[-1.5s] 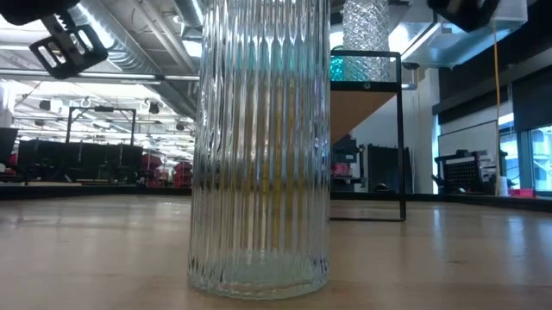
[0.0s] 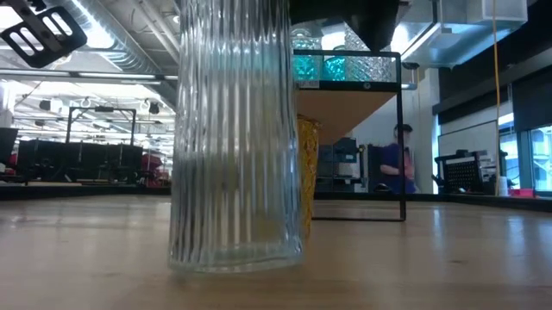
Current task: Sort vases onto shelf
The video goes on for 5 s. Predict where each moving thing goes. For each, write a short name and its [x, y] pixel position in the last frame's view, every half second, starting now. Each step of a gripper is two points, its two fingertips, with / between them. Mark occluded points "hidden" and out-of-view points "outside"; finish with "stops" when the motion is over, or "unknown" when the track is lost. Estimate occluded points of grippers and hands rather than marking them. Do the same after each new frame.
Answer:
clear ribbed glass vase: [235, 110] [235, 79] [234, 47] [235, 23] [246, 27] [252, 31] [250, 35] [248, 39] [252, 41] stops
robot's right gripper: outside/[217, 6] outside outside outside outside outside/[253, 4] [237, 4]/[252, 12] [236, 4]/[252, 12] outside/[259, 8] [243, 1]/[258, 9] [241, 3]/[264, 15]

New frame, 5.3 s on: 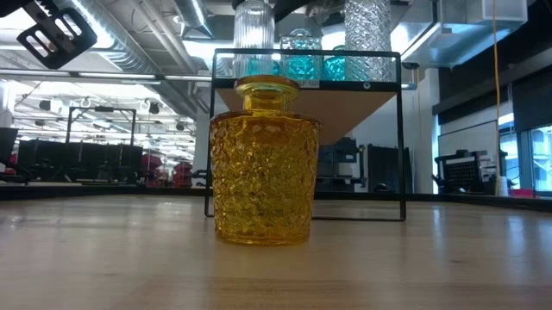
amber textured glass vase: [264, 165] [264, 165] [264, 165] [264, 165] [264, 165] [257, 165] [249, 164] [393, 109] [467, 58] [465, 52] [437, 73]
robot's left gripper: outside outside outside outside outside outside outside outside [65, 15]/[65, 15] [125, 42]/[125, 42] [161, 61]/[161, 61]
robot's right gripper: [240, 2]/[268, 16] outside outside outside outside/[306, 26] [227, 45]/[282, 90] [210, 84]/[248, 110] [260, 67]/[288, 94] [488, 6]/[511, 19] [442, 24]/[458, 32] [434, 38]/[446, 42]

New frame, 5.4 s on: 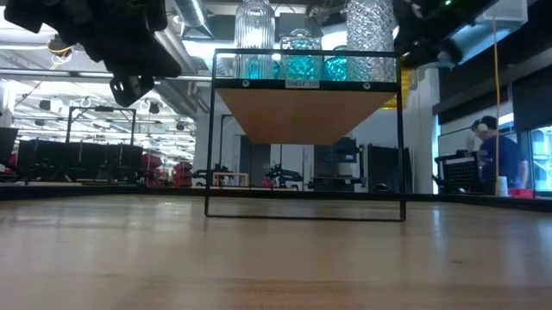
amber textured glass vase: [394, 84] [359, 100] hidden hidden hidden hidden hidden hidden hidden hidden hidden
robot's right gripper: [390, 56]/[400, 61] [351, 75]/[360, 80] [333, 78]/[341, 82] [330, 76]/[339, 81] [325, 81]/[334, 87] [324, 81]/[334, 88] [323, 80]/[332, 87] [319, 77]/[328, 85] [319, 79]/[332, 89] [315, 73]/[331, 87] [323, 20]/[337, 34]

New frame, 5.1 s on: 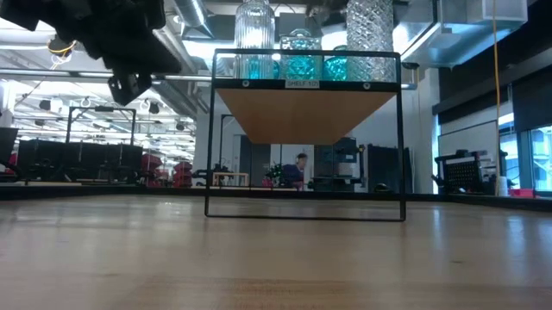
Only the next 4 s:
robot's left gripper: [176, 68]/[176, 68] outside [161, 10]/[161, 10] [159, 79]/[159, 79] [146, 125]/[146, 125] stops
robot's right gripper: [334, 6]/[347, 21] outside [436, 29]/[437, 57] [414, 113]/[427, 133] [419, 145]/[434, 164] stops

